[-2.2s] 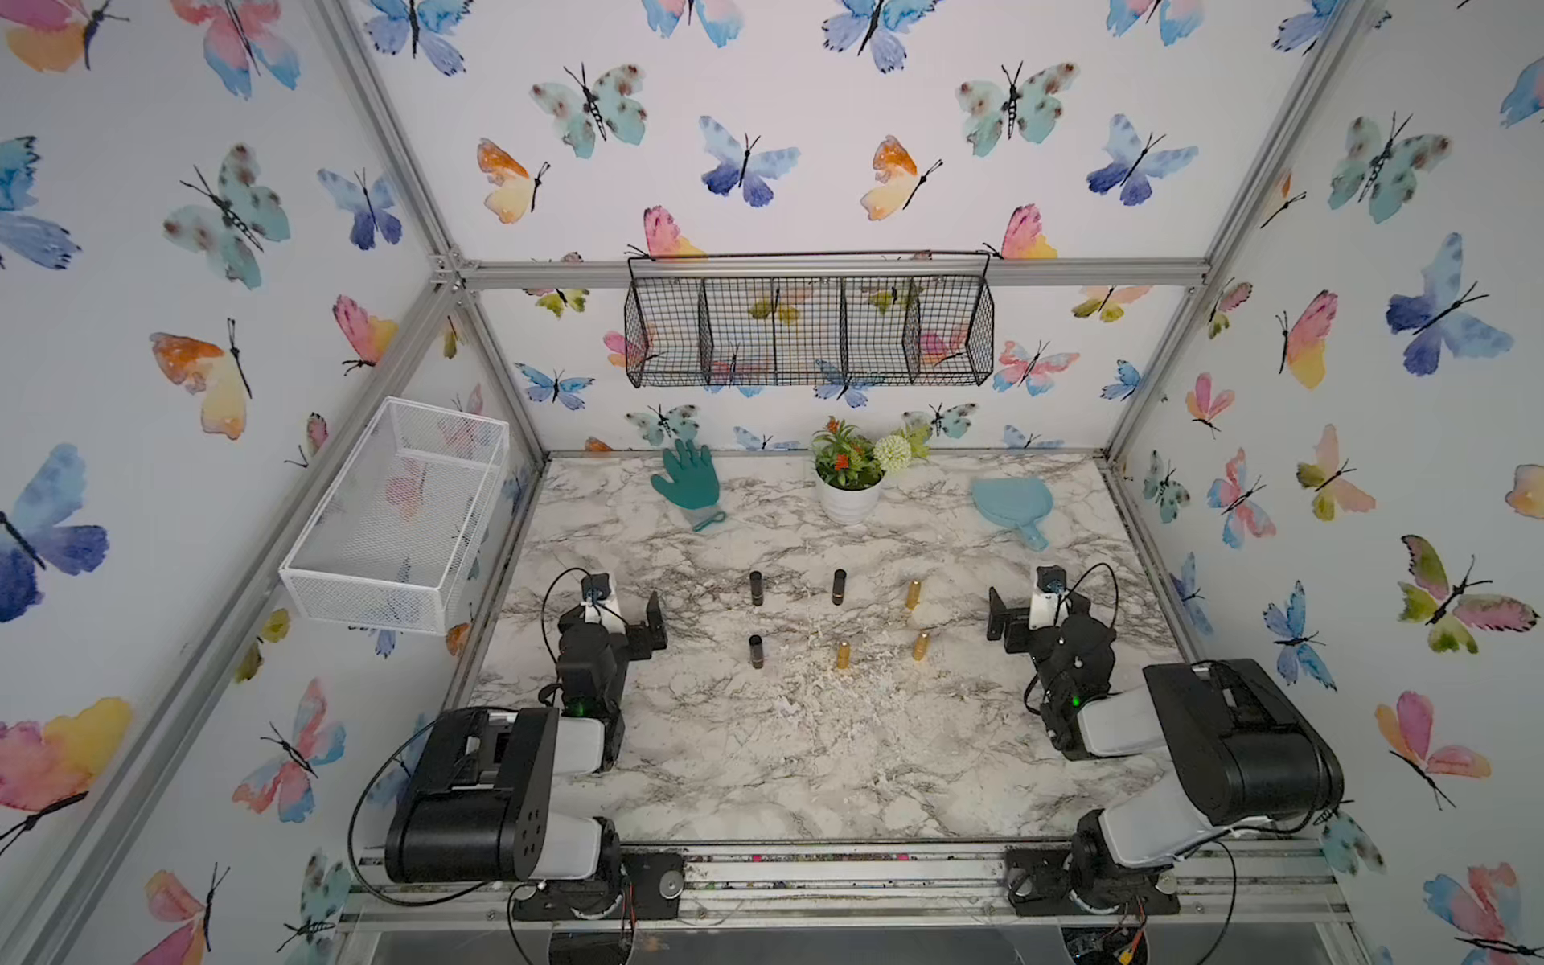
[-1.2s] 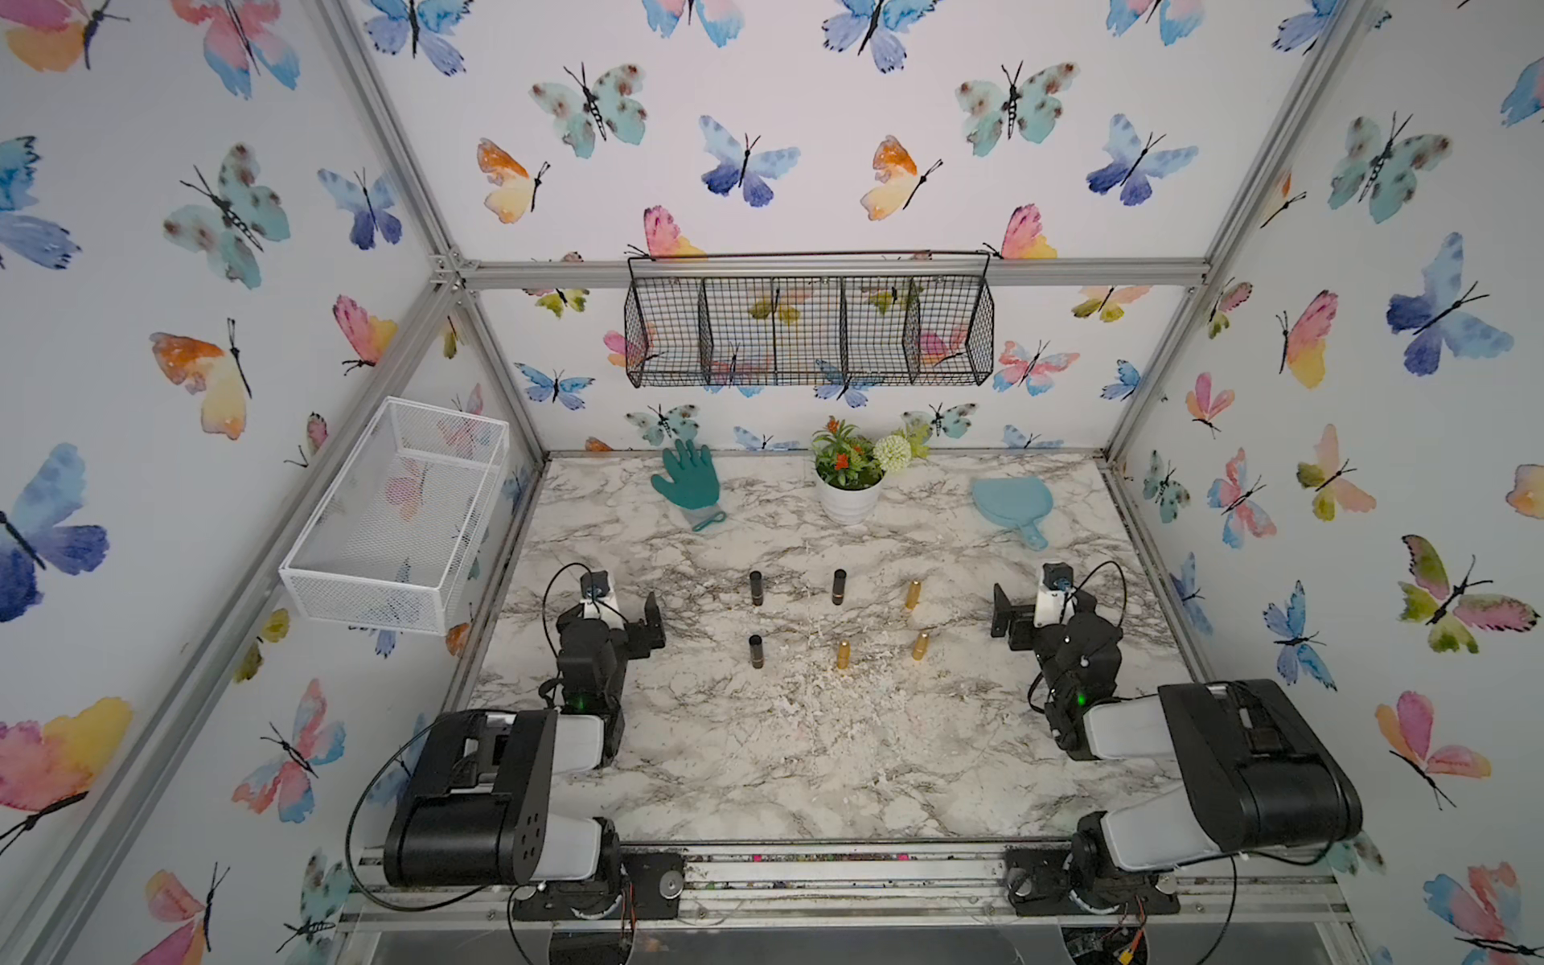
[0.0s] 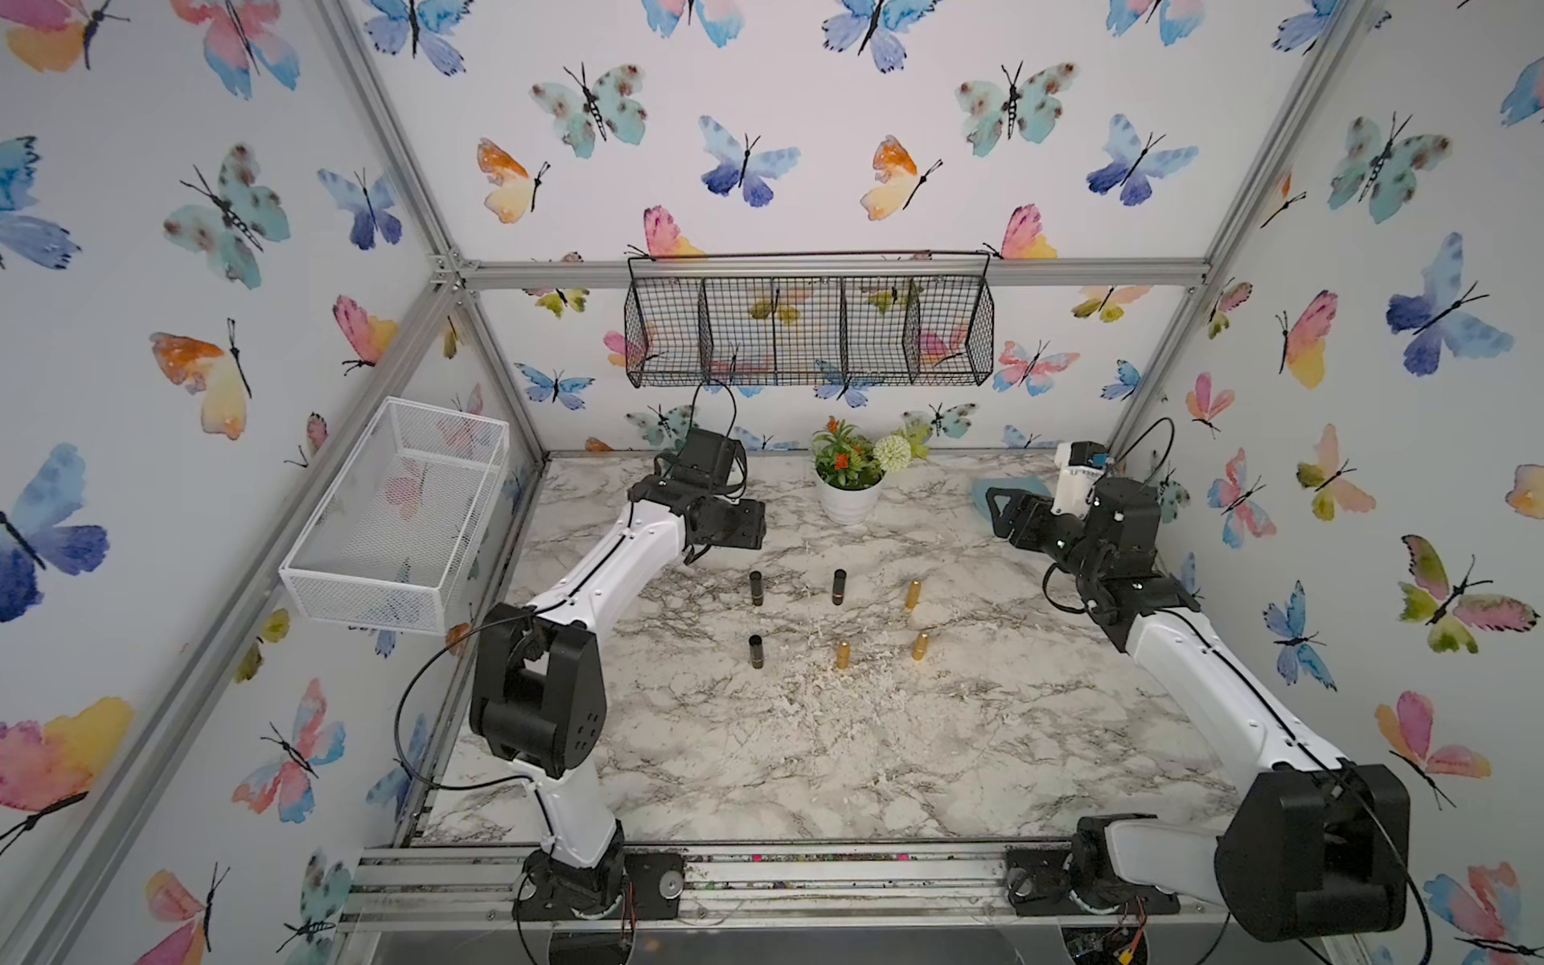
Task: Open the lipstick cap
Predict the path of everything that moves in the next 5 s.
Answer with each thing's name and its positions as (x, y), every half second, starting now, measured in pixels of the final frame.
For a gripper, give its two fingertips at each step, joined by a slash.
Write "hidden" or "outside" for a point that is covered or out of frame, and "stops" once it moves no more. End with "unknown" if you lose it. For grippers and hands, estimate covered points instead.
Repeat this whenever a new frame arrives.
black lipstick cap: (755, 581) (755, 581) (756, 582) (759, 574) (758, 543) (760, 579) (767, 593) (765, 591) (766, 589) (767, 587) (760, 575)
black and gold lipstick body: (757, 591) (757, 591) (758, 592) (760, 585) (764, 550) (770, 584) (777, 598) stops
left gripper: (762, 528)/(729, 528) (774, 581)/(738, 579) (771, 586)/(741, 584) (767, 574)/(753, 574) (764, 540)/(754, 544) (762, 574)/(757, 584) (770, 589)/(765, 598) (768, 587)/(763, 596) (769, 585)/(764, 594) (771, 583)/(766, 592) (764, 569)/(760, 579)
right gripper: (987, 490)/(1025, 490) (977, 507)/(1013, 504) (974, 508)/(1010, 505) (956, 517)/(992, 510) (874, 543)/(907, 522) (779, 615)/(796, 572) (774, 618)/(791, 579) (770, 608)/(783, 587) (771, 604)/(782, 589) (773, 602)/(783, 590) (783, 599)/(792, 590)

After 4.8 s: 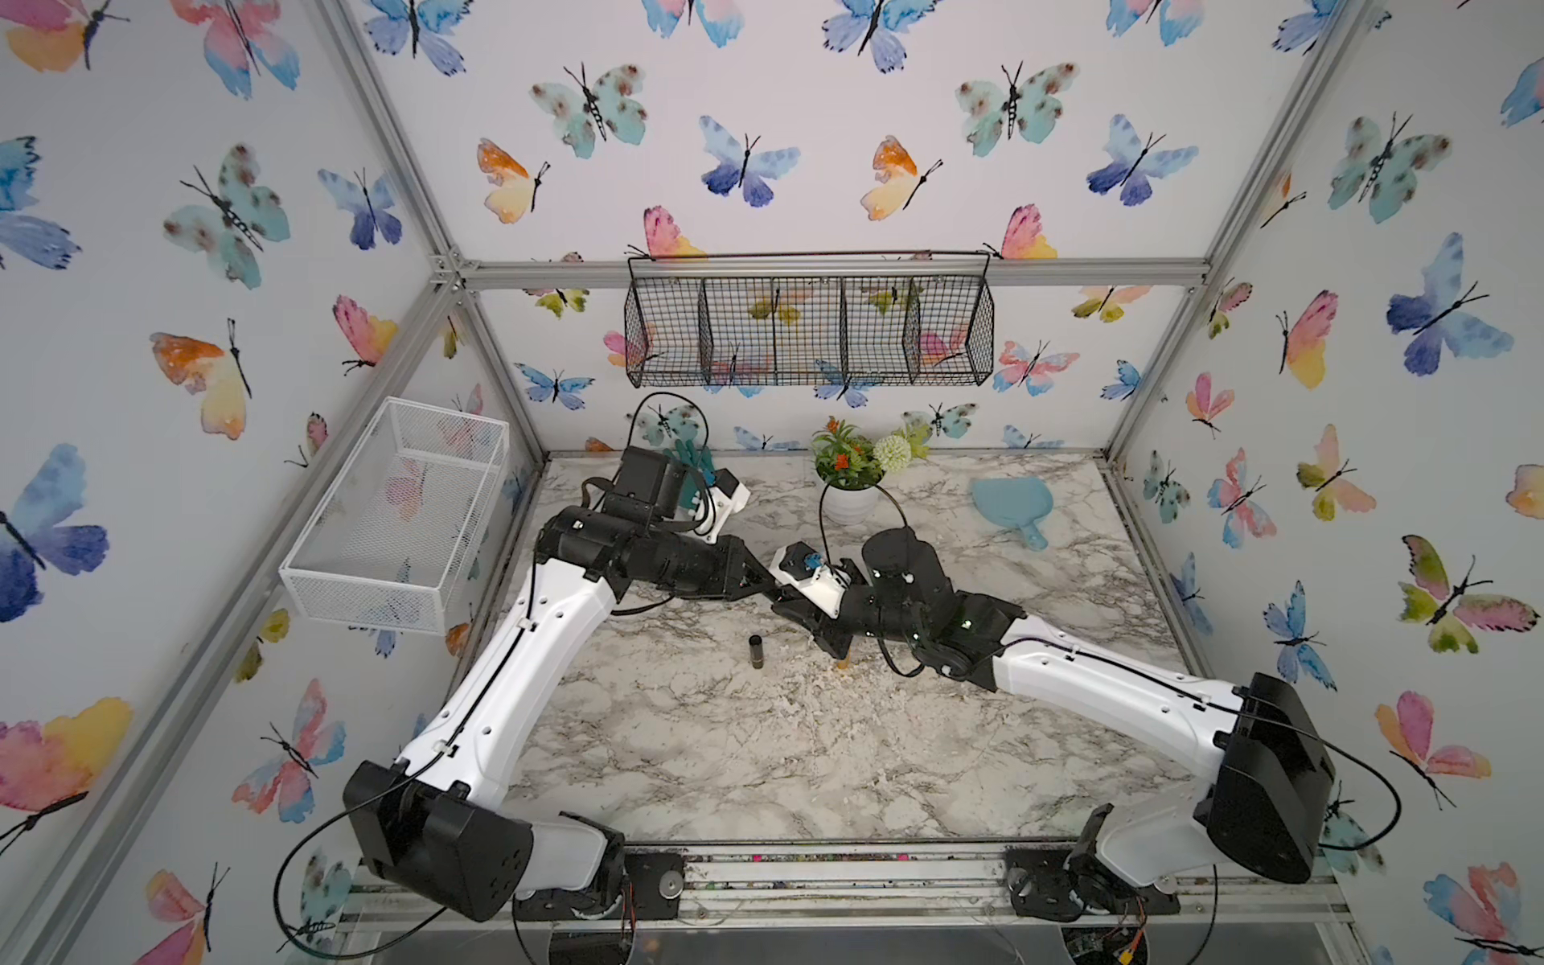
black lipstick cap: (767, 586) (750, 557) hidden hidden hidden hidden hidden (721, 584) (721, 584) hidden hidden
black and gold lipstick body: (777, 593) (794, 587) (806, 579) (814, 571) (821, 570) (827, 571) (819, 578) (800, 589) (785, 590) (776, 587) (772, 583)
left gripper: (772, 581)/(767, 591) (753, 550)/(748, 560) (735, 549)/(727, 556) (718, 568)/(704, 571) (722, 578)/(703, 579) (732, 586)/(708, 586) (749, 580)/(729, 583) (770, 565)/(761, 574) stops
right gripper: (774, 601)/(784, 591) (795, 597)/(805, 588) (809, 592)/(819, 582) (818, 585)/(828, 576) (825, 585)/(835, 575) (832, 586)/(842, 576) (823, 592)/(832, 582) (803, 601)/(812, 592) (787, 603)/(796, 593) (777, 601)/(786, 589) (772, 602)/(786, 582)

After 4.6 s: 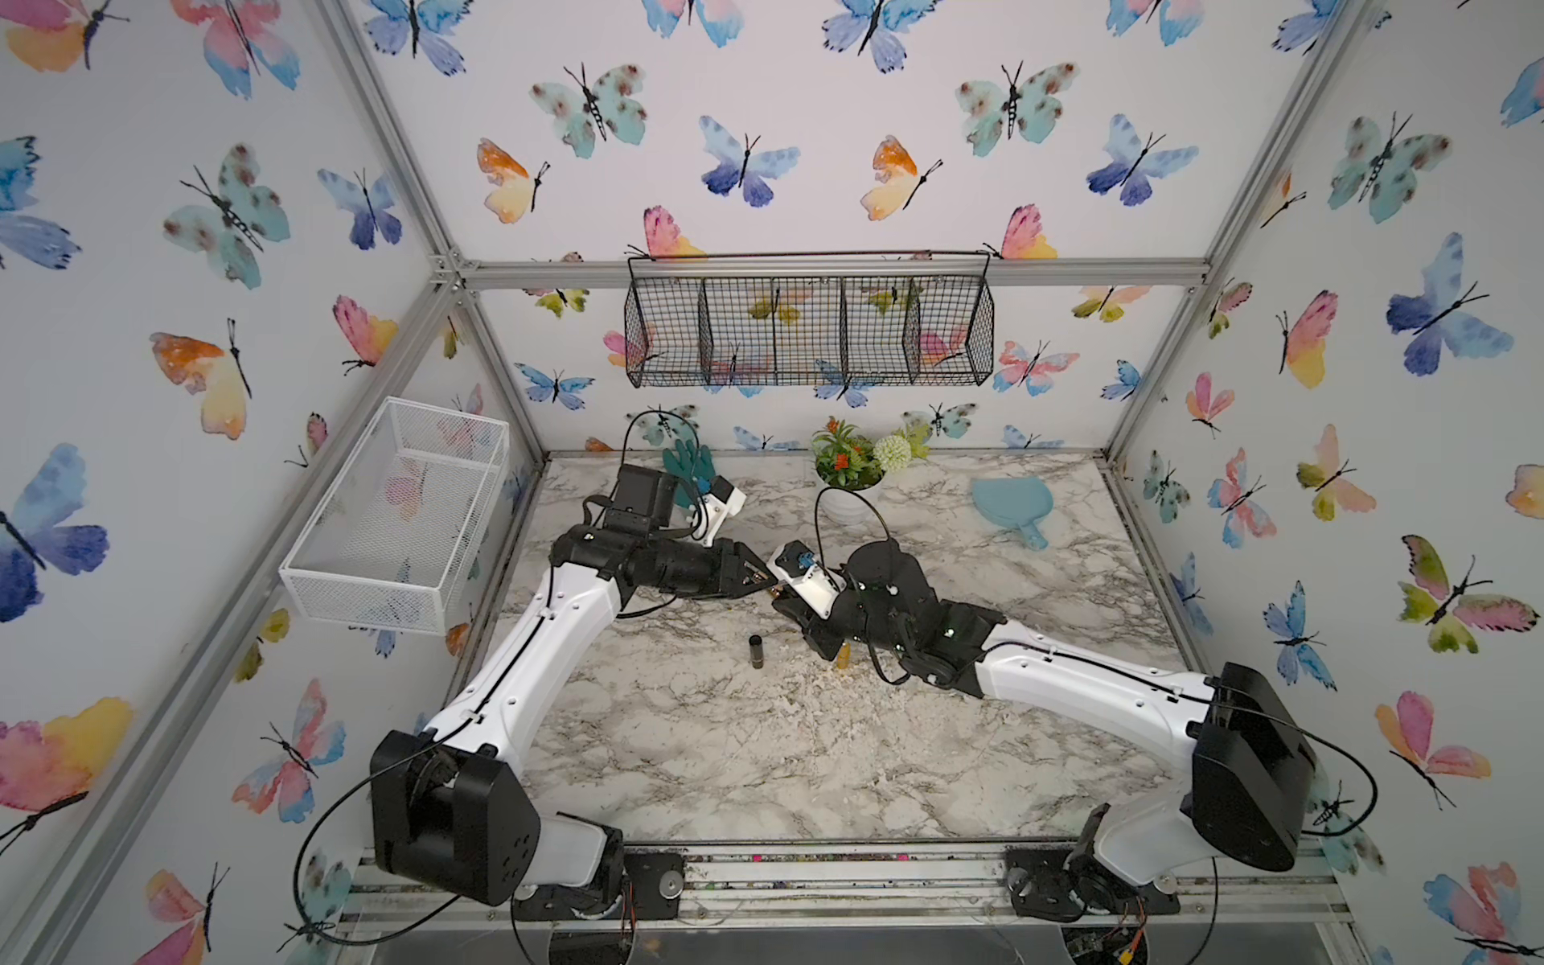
left gripper: (777, 579)/(772, 589) (771, 571)/(767, 581) (767, 566)/(762, 575) (767, 575)/(758, 580) (767, 584)/(754, 585) (775, 582)/(749, 582) (803, 564)/(767, 562) (860, 588)/(825, 581) (853, 587)/(827, 581) stops
right gripper: (774, 601)/(784, 589) (772, 602)/(787, 581) (776, 603)/(795, 574) (806, 602)/(826, 573) (836, 601)/(857, 572) (843, 599)/(866, 570) (854, 590)/(885, 561) (885, 577)/(920, 550) (881, 591)/(913, 564) stops

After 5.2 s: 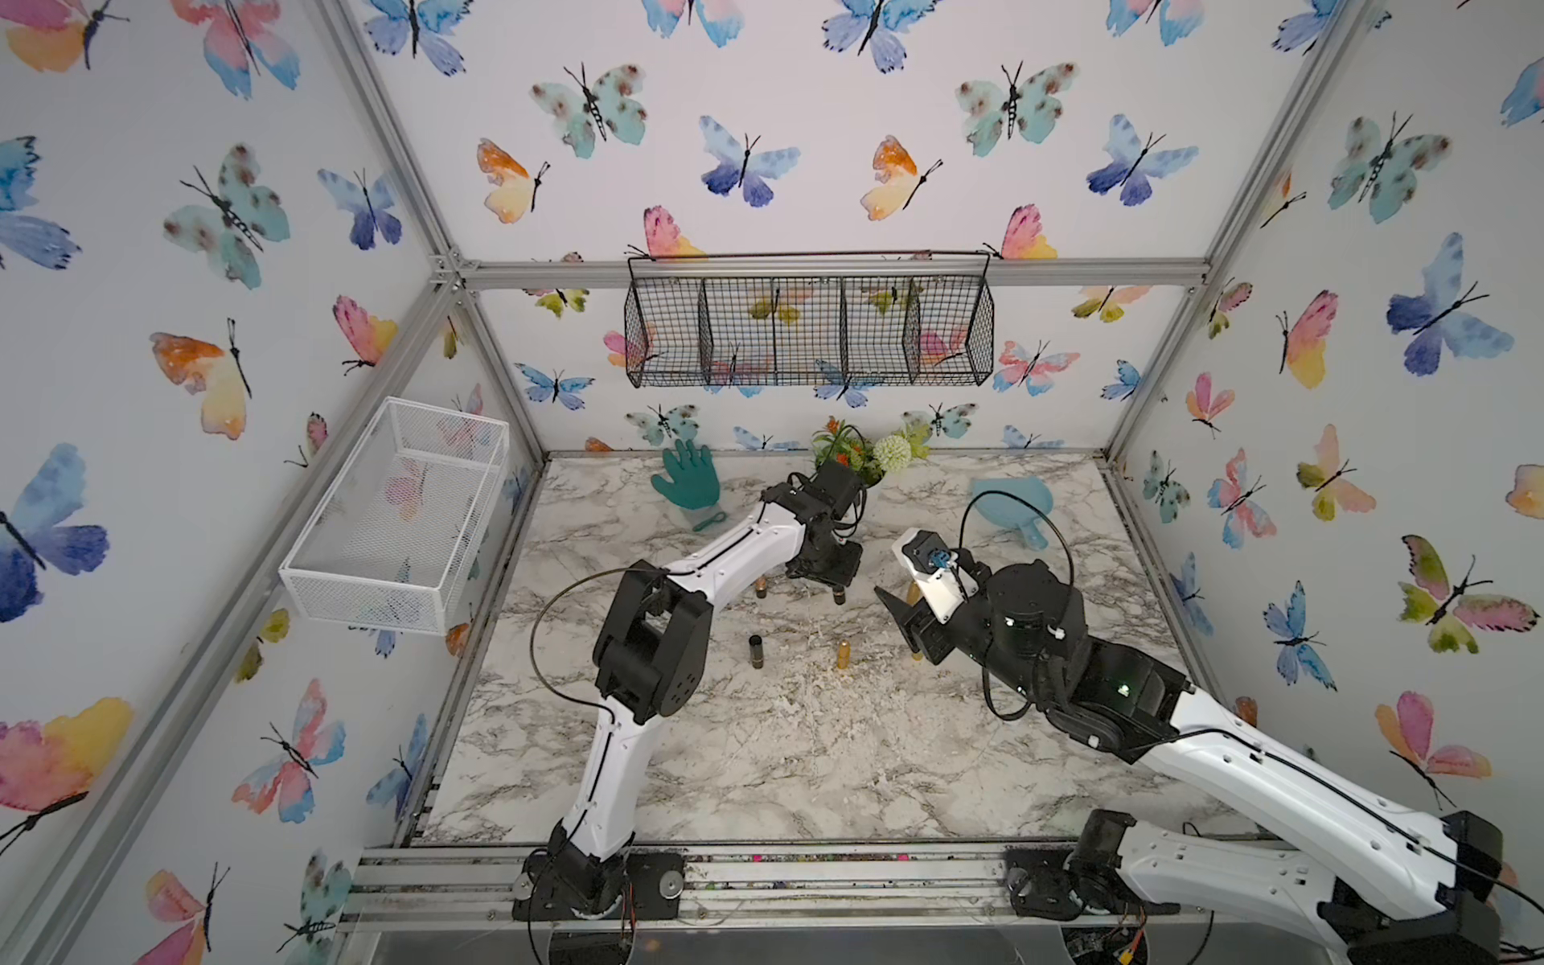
black lipstick cap: (839, 579) (774, 538) (770, 572) (770, 572) (753, 555) (741, 543) hidden hidden hidden (808, 586) (808, 586)
black and gold lipstick body: (839, 591) (784, 545) (779, 579) (779, 579) (792, 575) (813, 563) (858, 539) (870, 545) (868, 551) (866, 552) (855, 556)
left gripper: (847, 579)/(832, 579) (777, 528)/(770, 538) (770, 565)/(765, 574) (770, 565)/(765, 574) (754, 548)/(749, 557) (758, 532)/(752, 541) (807, 542)/(796, 545) (817, 578)/(803, 576) (818, 592)/(803, 590) (826, 593)/(798, 588) (827, 529)/(806, 535)
right gripper: (873, 589)/(905, 562) (808, 596)/(827, 560) (774, 591)/(791, 557) (772, 589)/(784, 577) (793, 589)/(802, 578) (820, 582)/(828, 572) (861, 561)/(873, 551) (872, 567)/(884, 557) (872, 573)/(884, 564) (871, 574)/(883, 565) (860, 576)/(872, 566)

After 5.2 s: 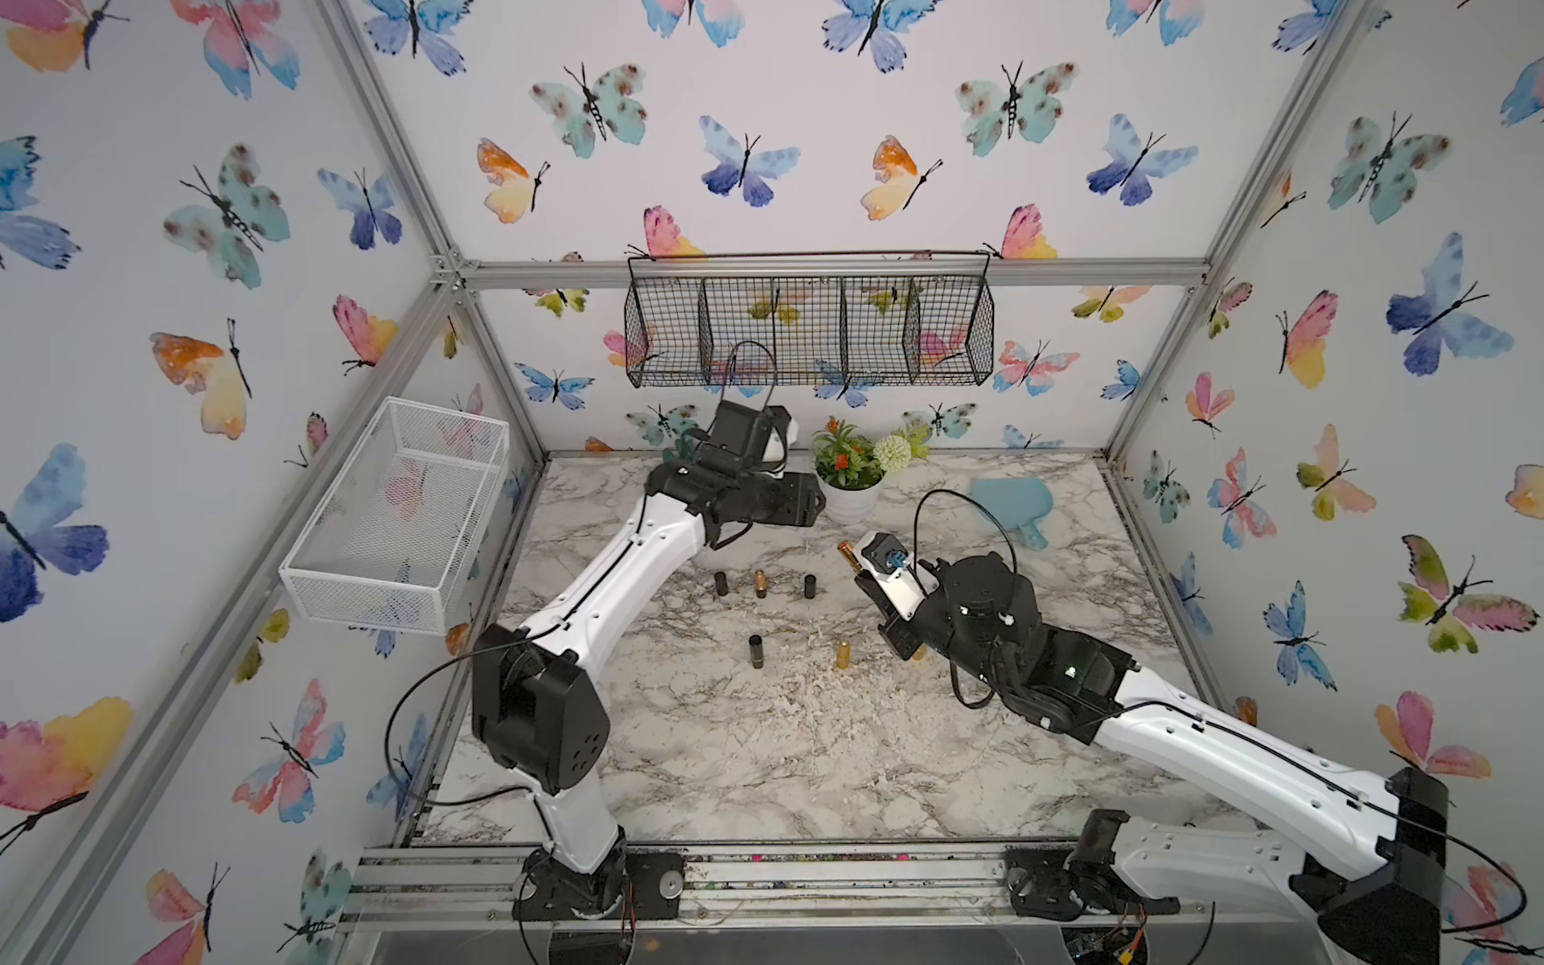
black and gold lipstick body: (849, 557) (817, 570) (799, 573) (794, 573) (787, 575) (801, 569) (820, 560) hidden hidden (849, 589) (849, 589)
left gripper: (825, 497)/(811, 509) (788, 535)/(777, 543) (796, 561)/(786, 569) (796, 570)/(787, 578) (790, 571)/(782, 580) (803, 563)/(796, 572) (830, 563)/(821, 570) (847, 590)/(836, 588) (861, 600)/(837, 593) (866, 593)/(832, 586) (808, 601)/(775, 596)
right gripper: (854, 577)/(866, 567) (822, 588)/(833, 579) (804, 591)/(813, 581) (798, 594)/(809, 580) (790, 600)/(803, 578) (824, 585)/(845, 558) (874, 569)/(903, 543) (894, 581)/(921, 555) (902, 589)/(927, 562) (900, 596)/(924, 567) (857, 603)/(878, 574)

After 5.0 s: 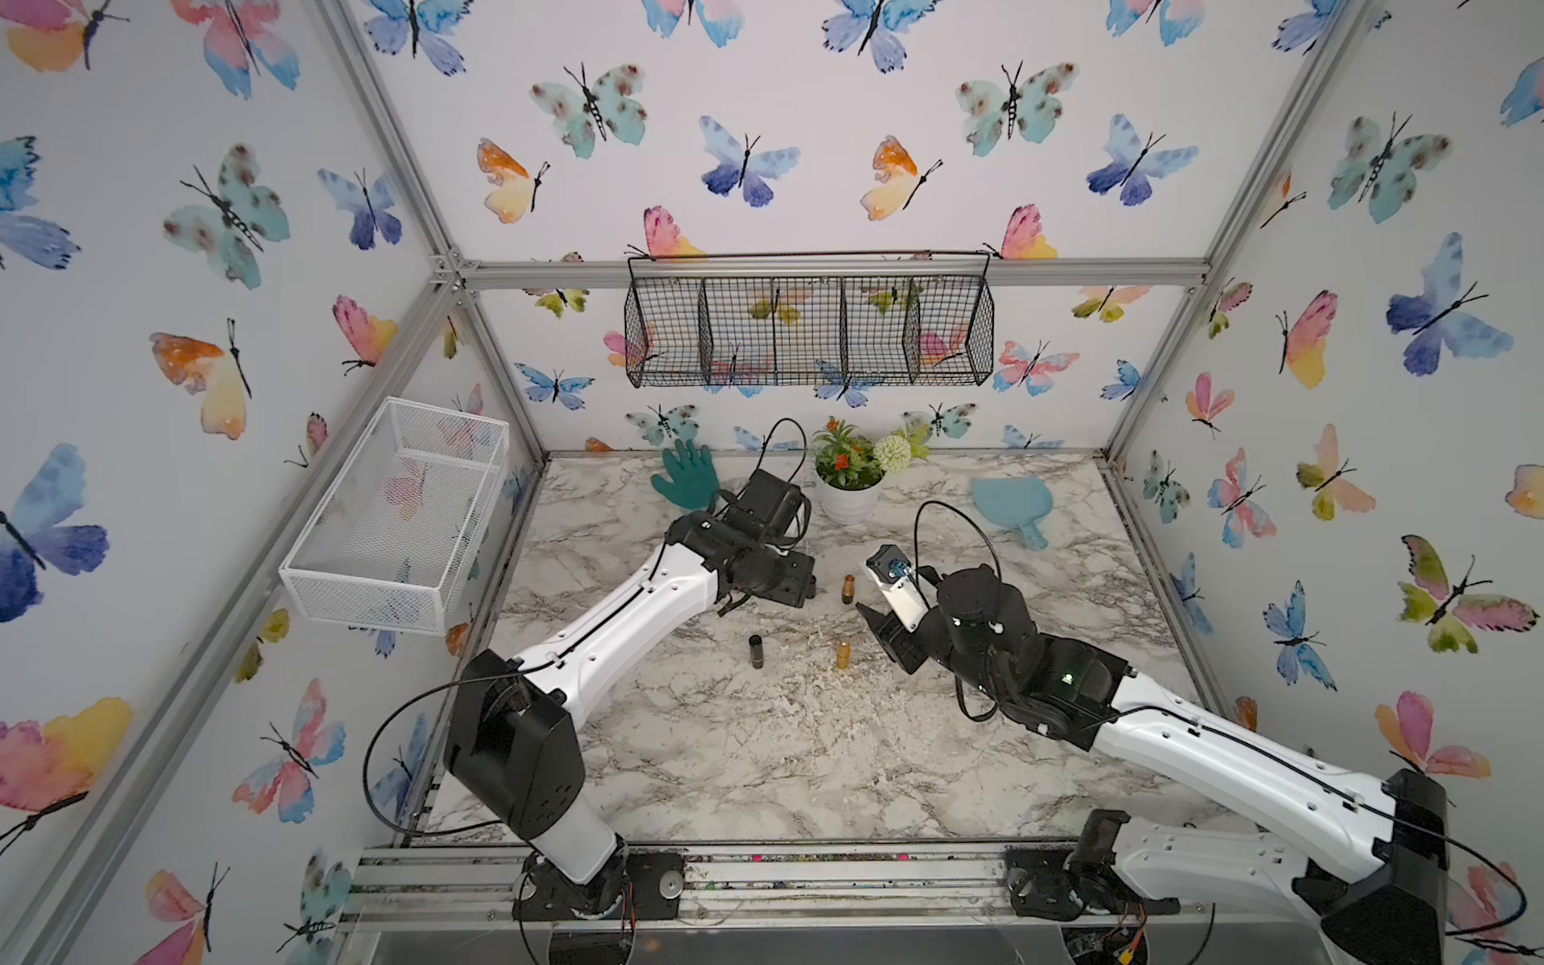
dark grey lipstick cap: (755, 644) (755, 644) (755, 644) (755, 645) (749, 640) (729, 607) (741, 613) (737, 613) (732, 610) (723, 598) hidden
dark grey lipstick body: (757, 656) (757, 656) (757, 656) (757, 657) (751, 649) (736, 611) (750, 615) (747, 618) (749, 617) (778, 613) (789, 610)
left gripper: (808, 601)/(774, 596) (767, 654)/(731, 649) (767, 653)/(743, 649) (764, 648)/(750, 647) (756, 637)/(743, 639) (731, 600)/(724, 609) (741, 606)/(736, 615) (740, 608)/(735, 618) (734, 605)/(730, 615) (728, 591)/(723, 601) (719, 649)/(709, 656)
right gripper: (856, 603)/(878, 574) (832, 606)/(854, 574) (835, 606)/(857, 575) (837, 606)/(861, 577) (833, 608)/(856, 579) (807, 622)/(826, 588) (755, 632)/(770, 596) (743, 631)/(754, 607) (748, 627)/(757, 615) (784, 625)/(792, 615) (794, 622)/(801, 613)

